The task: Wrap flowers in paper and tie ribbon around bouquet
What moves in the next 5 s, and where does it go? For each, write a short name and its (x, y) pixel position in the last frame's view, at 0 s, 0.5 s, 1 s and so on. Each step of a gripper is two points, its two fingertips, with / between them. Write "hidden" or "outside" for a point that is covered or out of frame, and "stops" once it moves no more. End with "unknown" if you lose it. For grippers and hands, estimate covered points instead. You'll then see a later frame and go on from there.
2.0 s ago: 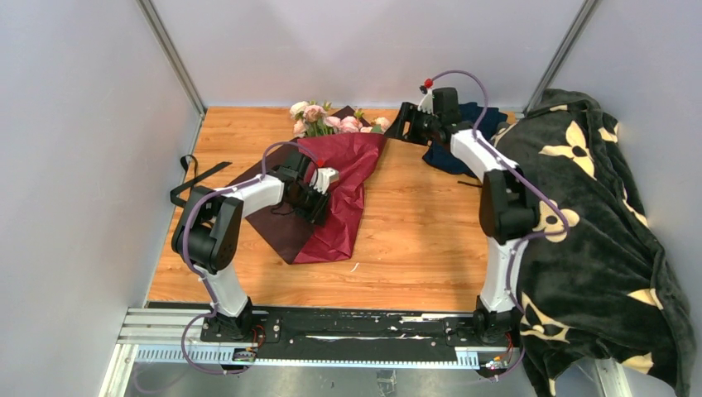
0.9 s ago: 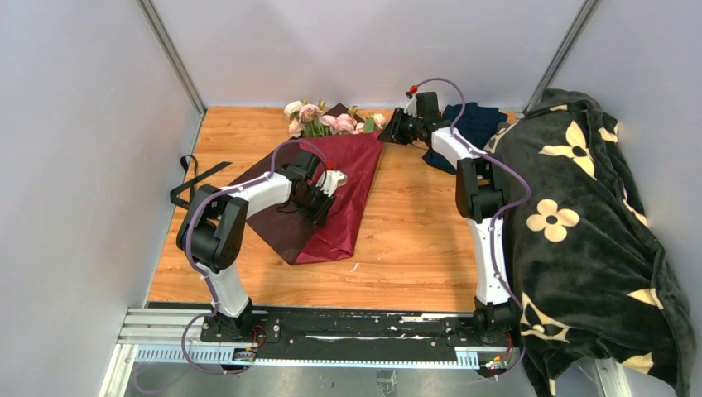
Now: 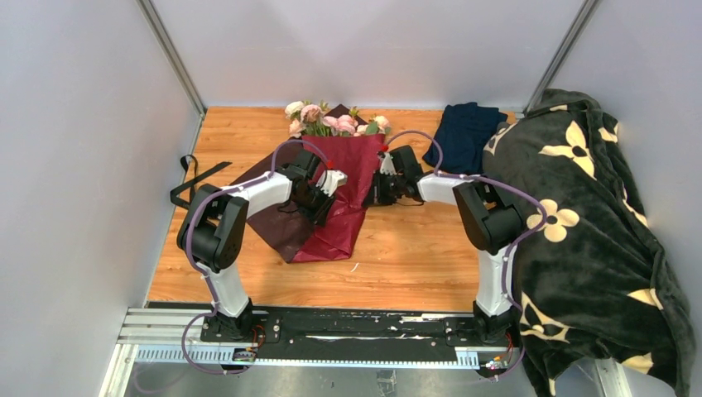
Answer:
robot's left gripper: (320, 223)/(324, 226) (320, 223)/(324, 226) (322, 223)/(325, 226) (321, 223)/(325, 226) (321, 222)/(325, 226) (286, 211)/(302, 217) (224, 207)/(249, 201) (222, 189)/(246, 186) (245, 189)/(252, 188) (229, 170)/(247, 182) (242, 180)/(252, 190)
robot's right gripper: (363, 204)/(363, 204) (344, 211)/(344, 211) (382, 228)/(382, 228) (346, 247)/(346, 247) (334, 220)/(334, 220) (330, 236)/(330, 236) stops

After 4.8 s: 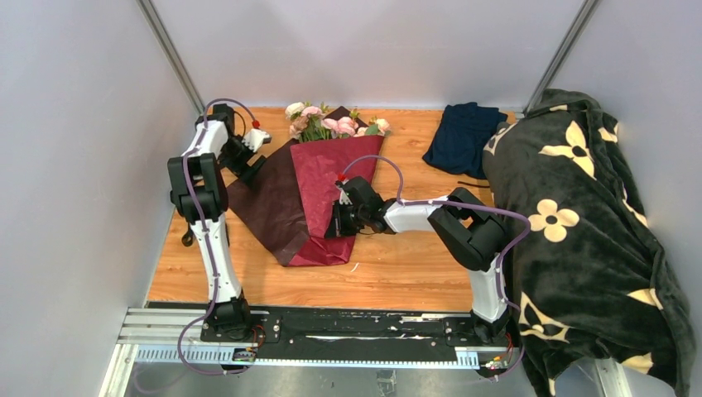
dark red wrapping paper: (307, 193) (310, 193) (317, 192) (336, 194) (340, 194) (341, 195) (341, 195) (341, 195) (341, 195) (346, 194) (353, 194)
robot's left gripper: (236, 174)/(252, 187) (256, 196)/(257, 196) (268, 179)/(268, 179) (340, 170)/(340, 170) (346, 183)/(346, 183) (345, 187)/(345, 187) (346, 187)/(346, 187) (347, 186)/(347, 186) (347, 184)/(347, 184) (343, 160)/(357, 172) (333, 165)/(341, 179)
robot's right gripper: (326, 238)/(326, 238) (326, 238)/(326, 238) (326, 238)/(326, 238) (324, 239)/(324, 239) (335, 242)/(335, 242) (369, 248)/(370, 248) (345, 195)/(357, 193) (349, 212)/(363, 211) (350, 197)/(359, 195) (370, 201)/(370, 201) (371, 208)/(371, 208)

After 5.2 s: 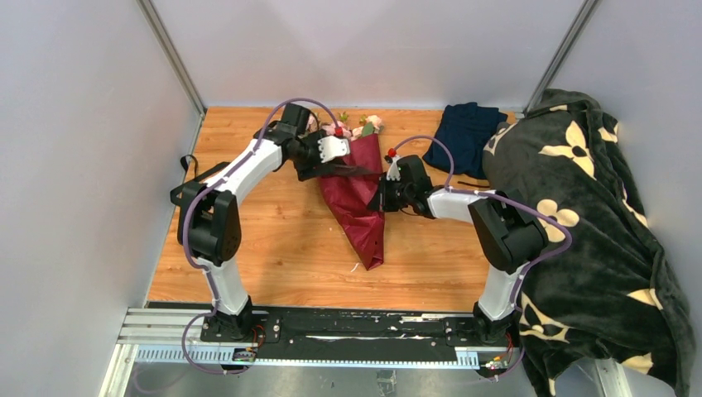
dark red wrapping paper: (354, 194) (354, 194) (354, 194) (353, 194) (352, 194) (352, 194) (350, 197) (345, 202) (340, 202) (334, 202) (332, 202)
robot's left gripper: (314, 155)/(318, 176) (321, 152)/(316, 173) (331, 158)/(330, 182) (337, 150)/(342, 173) (320, 131)/(328, 153) (320, 158)/(325, 181) (332, 167)/(333, 170) (314, 175)/(314, 175) (256, 171)/(276, 176) (263, 195)/(278, 181) (283, 192)/(306, 189)
robot's right gripper: (368, 206)/(368, 206) (365, 202)/(365, 202) (365, 198)/(365, 198) (364, 196)/(364, 196) (364, 194)/(364, 194) (363, 195)/(363, 195) (360, 200)/(361, 200) (356, 214)/(357, 214) (346, 229)/(346, 229) (341, 228)/(341, 228) (340, 228)/(340, 228)

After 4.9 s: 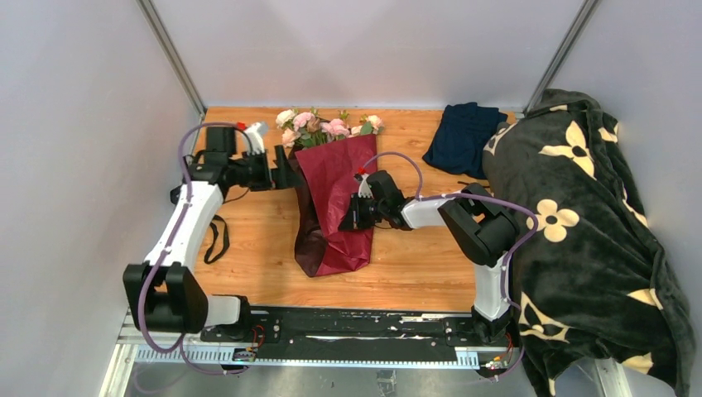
dark red wrapping paper: (332, 202) (328, 200) (317, 199) (308, 202) (318, 197) (332, 193) (336, 198) stops
pink and white flowers: (327, 141) (327, 141) (323, 141) (314, 141) stops
robot's left gripper: (280, 184)/(302, 181) (293, 185)/(294, 184) (244, 209)/(244, 209) (240, 228)/(240, 228) (290, 164)/(290, 164) (346, 166)/(346, 166) (358, 189)/(358, 189) (358, 187)/(358, 187) (359, 180)/(359, 180) (365, 182)/(365, 182) (366, 182)/(366, 182)
robot's right gripper: (340, 228)/(340, 228) (339, 228)/(339, 228) (334, 228)/(334, 228) (327, 229)/(327, 229) (322, 229)/(322, 229) (332, 235)/(332, 235) (360, 239)/(362, 239) (347, 228)/(365, 226) (364, 235)/(364, 235) (376, 244)/(382, 245) (365, 206)/(382, 209)

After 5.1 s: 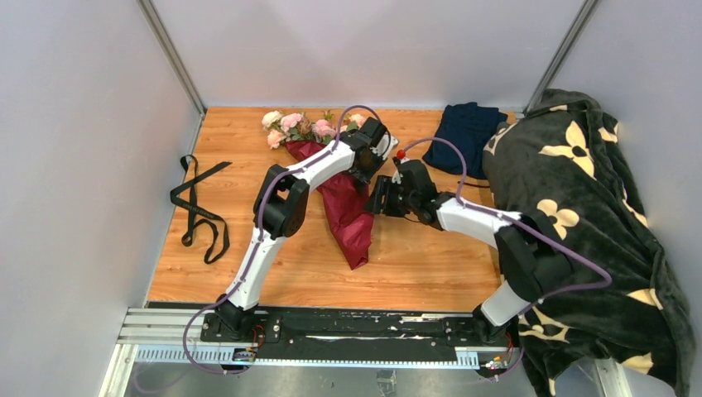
dark red wrapping paper: (339, 197) (349, 202) (348, 216) (340, 250) (346, 247) (350, 244) (349, 240) (347, 234) (347, 234) (348, 235) (339, 239)
pink and white flowers: (316, 141) (318, 147) (323, 153) (327, 177) (328, 174) (330, 171) (319, 178) (305, 189) (305, 189) (305, 187) (316, 182)
robot's left gripper: (366, 182)/(366, 182) (369, 158)/(385, 172) (346, 171)/(356, 184) (330, 226)/(338, 240) (333, 219)/(343, 234) (336, 214)/(346, 230) (359, 263)/(358, 272) (385, 274)/(383, 286) (391, 301)/(386, 313) (367, 254)/(364, 274) (288, 206)/(293, 214)
robot's right gripper: (364, 207)/(378, 209) (376, 226)/(376, 226) (361, 248)/(361, 248) (363, 279)/(367, 279) (372, 225)/(372, 225) (372, 215)/(372, 215) (362, 205)/(362, 205) (362, 205)/(362, 205) stops

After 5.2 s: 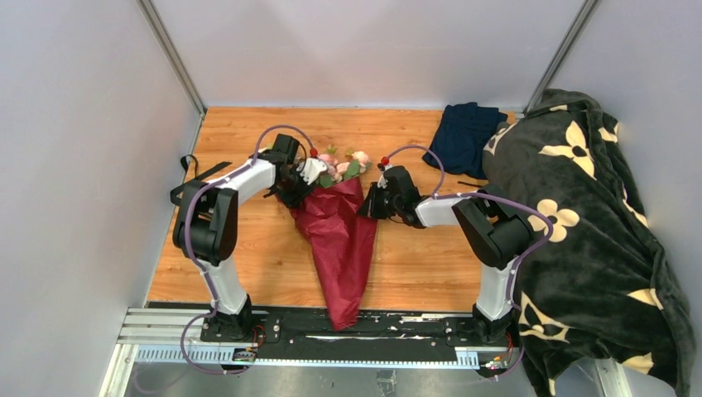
dark red wrapping paper: (337, 240) (328, 229) (328, 229) (328, 229) (328, 229) (329, 229) (330, 228) (332, 228) (333, 229) (336, 229) (340, 228)
pink and white flowers: (319, 180) (334, 168) stops
black ribbon: (200, 207) (200, 207) (200, 207) (200, 207) (200, 207) (200, 207) (200, 207) (200, 207) (200, 207) (198, 206) (215, 200)
robot's left gripper: (290, 198)/(296, 206) (292, 172)/(303, 183) (327, 238)/(330, 260) (329, 236)/(332, 258) (329, 236)/(332, 259) (329, 235)/(332, 258) (212, 167)/(238, 182) (156, 167)/(174, 172) (164, 191)/(183, 194) (180, 204)/(180, 204) (236, 127)/(236, 127)
robot's right gripper: (358, 213)/(358, 213) (359, 216)/(361, 216) (358, 216)/(365, 216) (361, 210)/(375, 207) (361, 204)/(376, 201) (357, 203)/(357, 203) (360, 203)/(360, 203) stops

